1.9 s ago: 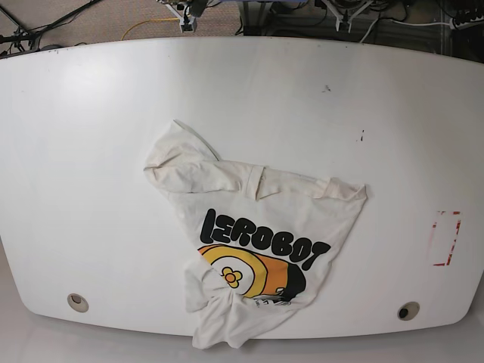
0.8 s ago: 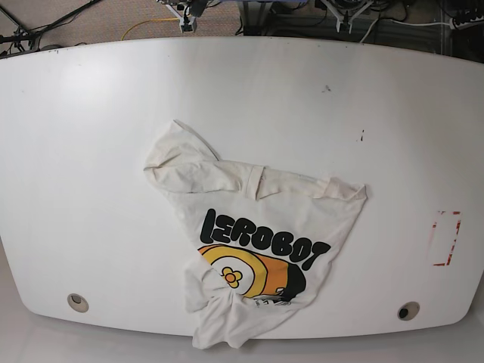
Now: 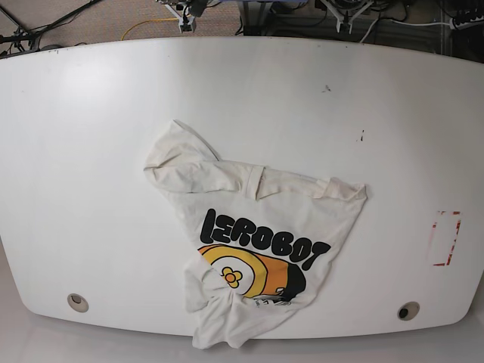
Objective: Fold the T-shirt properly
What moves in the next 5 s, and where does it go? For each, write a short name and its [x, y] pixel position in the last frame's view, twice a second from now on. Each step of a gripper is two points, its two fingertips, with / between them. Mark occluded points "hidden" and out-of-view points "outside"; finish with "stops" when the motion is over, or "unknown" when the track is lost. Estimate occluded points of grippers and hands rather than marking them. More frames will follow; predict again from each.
robot's left gripper: [351, 13]/[328, 10] [351, 13]/[328, 10] [350, 14]/[327, 11] [350, 12]/[328, 8] [351, 6]/[328, 2] [350, 12]/[327, 9] [350, 14]/[327, 10] [350, 11]/[327, 7] [349, 3]/outside outside [381, 3]/outside
robot's right gripper: [200, 4]/[197, 4] [200, 4]/[197, 4] [200, 4]/[197, 4] [200, 4]/[197, 4] outside [199, 3]/[197, 3] [200, 9]/[197, 9] [197, 9]/[194, 9] outside outside outside

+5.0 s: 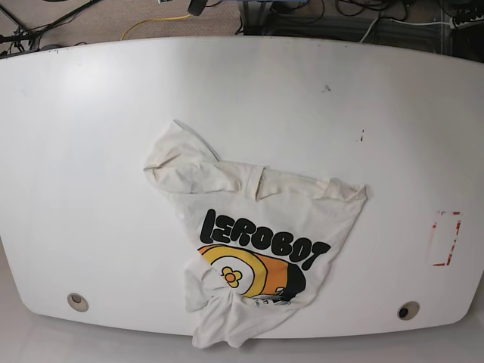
white printed T-shirt: [251, 233] [251, 233] [251, 233] [251, 233] [251, 233] [251, 233] [251, 233] [251, 232] [252, 229] [250, 228] [242, 229]
robot's left gripper: [381, 3]/outside [389, 17]/[358, 6] [391, 37]/[359, 27] [396, 48]/[352, 37] [396, 49]/[353, 38] [396, 52]/[353, 41] [397, 53]/[353, 41] [397, 58]/[353, 47] [397, 64]/[354, 53] [399, 72]/[356, 60] [401, 82]/[357, 71]
robot's right gripper: outside [169, 3]/[166, 3] [167, 34]/[163, 34] [196, 95]/[184, 99] [229, 152]/[210, 165] [244, 177]/[229, 192] [252, 185]/[239, 200] [252, 178]/[239, 193] [251, 174]/[250, 176] [258, 167]/[257, 168] [215, 192]/[214, 193]

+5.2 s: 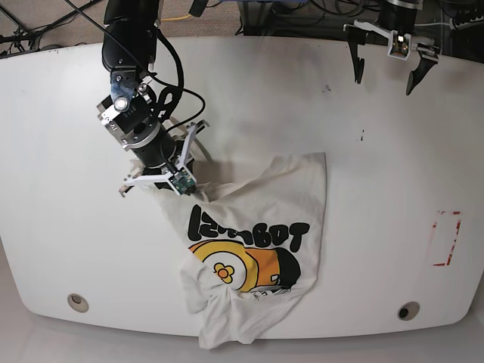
white printed T-shirt: [239, 229] [219, 231] [203, 238] [198, 239] [195, 240] [194, 240] [194, 239] [194, 238] [196, 231] [204, 199] [214, 173]
robot's left gripper: [407, 96]/[362, 86] [435, 138]/[391, 133] [453, 196]/[410, 203] [368, 244]/[328, 246] [324, 243]/[288, 245] [309, 235]/[274, 238] [288, 230]/[259, 241] [265, 224]/[258, 226] [263, 211]/[261, 211] [275, 164]/[273, 164] [287, 121]/[285, 121]
robot's right gripper: [191, 193]/[190, 194] [132, 225]/[131, 226] [108, 279]/[107, 279] [94, 286]/[93, 287] [92, 287]/[91, 287] [93, 286]/[92, 287] [101, 286]/[100, 286] [99, 286]/[98, 286] [84, 272]/[84, 273] [74, 229]/[73, 229] [66, 200]/[66, 200]

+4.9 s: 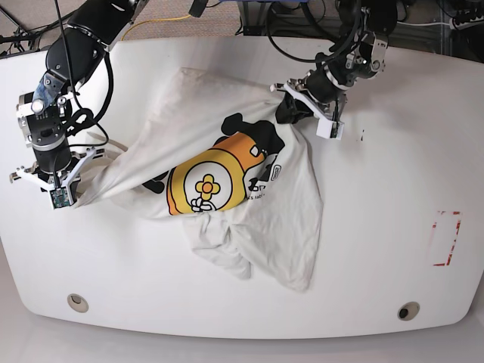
white printed T-shirt: [214, 175] [213, 164] [212, 164] [211, 165] [211, 165] [211, 165] [211, 165] [214, 172] [228, 211] [258, 285] [288, 285]
robot's left gripper: [286, 128]/[284, 127] [309, 119]/[279, 113] [355, 185]/[323, 184] [351, 213]/[324, 220] [340, 210]/[314, 218] [315, 220]/[290, 228] [312, 218]/[309, 220] [347, 221]/[346, 221] [400, 256]/[399, 256] [474, 327]/[473, 327] outside
robot's right gripper: [64, 205]/[64, 205] [70, 198]/[69, 198] [72, 206]/[71, 206] [74, 206]/[74, 206] [74, 208]/[74, 208] [73, 208]/[73, 208] [73, 208]/[72, 208] [73, 216]/[72, 216] [70, 273]/[70, 273] [68, 352]/[68, 352] outside

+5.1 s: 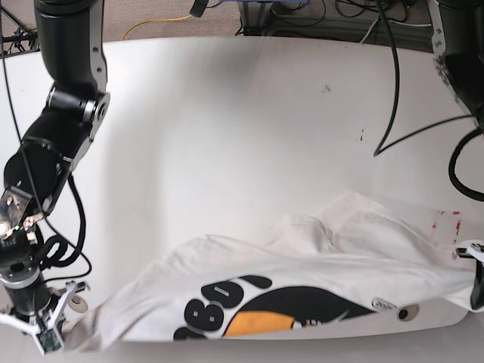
white printed T-shirt: [293, 281] [261, 212] [258, 186] [261, 185] [261, 185] [260, 184] [260, 184] [260, 183] [261, 182] stops
robot's left gripper: [479, 313]/[478, 313] [435, 210]/[434, 209] [428, 176]/[427, 176] [435, 198]/[434, 198] [438, 189]/[438, 189] [437, 189]/[436, 189] [437, 189]/[436, 189] [438, 188]/[437, 188] [427, 182]/[426, 182] [427, 182]/[426, 182] [432, 174]/[419, 173]
robot's right gripper: [51, 345]/[50, 346] [70, 228]/[70, 228] [82, 195]/[81, 196] [128, 230]/[126, 230] [116, 188]/[85, 189] [144, 147]/[119, 145] [187, 146]/[161, 146] [195, 140]/[180, 141] [191, 134]/[188, 134] [204, 138]/[197, 138] [194, 129]/[194, 129]

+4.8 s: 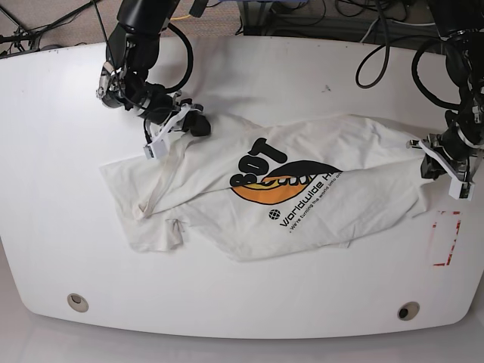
white printed T-shirt: [261, 182] [263, 175] [263, 173] [263, 173] [263, 173] [262, 173] [262, 173] [256, 162] [248, 148] [241, 128] [240, 137]
robot's left gripper: [427, 182]/[426, 182] [437, 154]/[408, 148] outside/[459, 129] [482, 147]/[460, 150] [458, 146]/[442, 156] [448, 159]/[434, 169] [434, 164]/[432, 165] [468, 171]/[466, 172] [463, 176]/[459, 175] [449, 148]/[446, 147] [452, 184]/[449, 183]
robot's right gripper: [203, 135]/[202, 135] [184, 127]/[184, 127] [181, 127]/[180, 127] [181, 130]/[180, 130] [181, 130]/[180, 130] [181, 131]/[180, 131] [181, 130]/[180, 130] [151, 115]/[151, 115] [116, 98]/[116, 99] [109, 59]/[108, 59] [97, 86]/[96, 86]

